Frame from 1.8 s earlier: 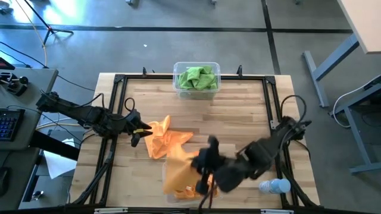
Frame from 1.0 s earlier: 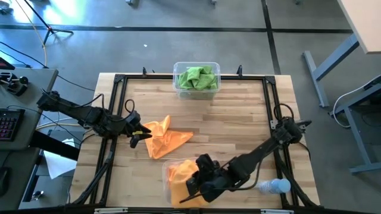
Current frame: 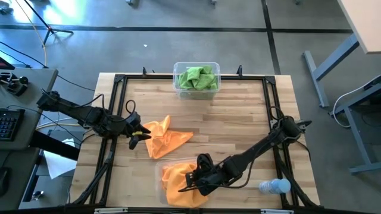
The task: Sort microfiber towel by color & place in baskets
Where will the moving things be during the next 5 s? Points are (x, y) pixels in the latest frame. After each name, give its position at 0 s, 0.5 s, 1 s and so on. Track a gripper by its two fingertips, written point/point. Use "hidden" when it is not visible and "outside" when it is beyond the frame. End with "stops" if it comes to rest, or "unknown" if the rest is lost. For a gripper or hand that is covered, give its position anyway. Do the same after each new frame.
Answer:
orange microfiber towel: (164, 138) (164, 138) (164, 138) (164, 138) (164, 138) (164, 138) (164, 137) (166, 133) (168, 127) (178, 143) (189, 159)
robot's left gripper: (151, 133)/(151, 137) (150, 135)/(150, 139) (150, 137)/(150, 142) (150, 137)/(150, 142) (154, 132)/(155, 136) (158, 130)/(161, 134) (158, 135)/(161, 138) (160, 128)/(161, 128) (165, 121)/(166, 121) (187, 128)/(187, 128) (195, 151)/(195, 151)
robot's right gripper: (191, 176)/(193, 175) (194, 169)/(199, 168) (201, 168)/(205, 167) (208, 165)/(210, 164) (229, 149)/(229, 149) (242, 136)/(242, 136) (244, 135)/(244, 135) (241, 134)/(241, 134) (245, 130)/(245, 130) (242, 133)/(242, 133) (240, 130)/(240, 130)

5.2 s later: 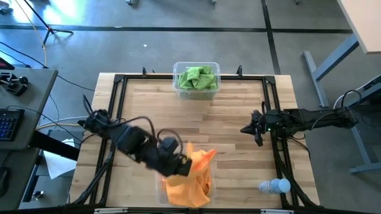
orange microfiber towel: (187, 183) (187, 183) (186, 184) (181, 182) (179, 181) (179, 180) (184, 178) (187, 176) stops
orange microfiber towel: (193, 166) (190, 172) (188, 178) (183, 177) (181, 177) (181, 177) (185, 175) stops
clear plastic basket: (185, 181) (185, 181) (186, 181) (180, 180) (178, 179) (178, 179) (183, 177) (186, 175) stops
robot's left gripper: (184, 168)/(184, 168) (184, 180)/(184, 180) (198, 185)/(198, 185) (191, 185)/(191, 185) (184, 180)/(184, 180) (186, 184)/(186, 184) (195, 182)/(195, 182) (197, 182)/(200, 182) (195, 183)/(200, 183) (189, 176)/(195, 177) (179, 164)/(184, 165)

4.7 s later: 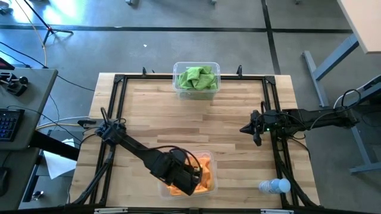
robot's left gripper: (185, 171)/(190, 172) (182, 157)/(187, 159) (176, 133)/(180, 137) (162, 120)/(165, 124) (161, 126)/(162, 131) (161, 123)/(162, 127) (163, 117)/(164, 122) (158, 114)/(159, 119) (152, 113)/(153, 118) stops
robot's right gripper: (240, 131)/(240, 131) (240, 131)/(240, 131) (238, 127)/(238, 127) (238, 122)/(238, 122) (238, 119)/(238, 119) (238, 116)/(238, 116) (237, 114)/(237, 114) (237, 113)/(237, 113) (237, 113)/(237, 113) (237, 113)/(237, 113) (236, 117)/(236, 117)

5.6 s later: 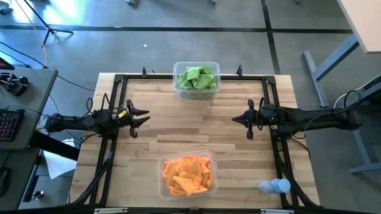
robot's right gripper: (232, 120)/(232, 120) (231, 122)/(231, 122) (237, 121)/(237, 121) stops

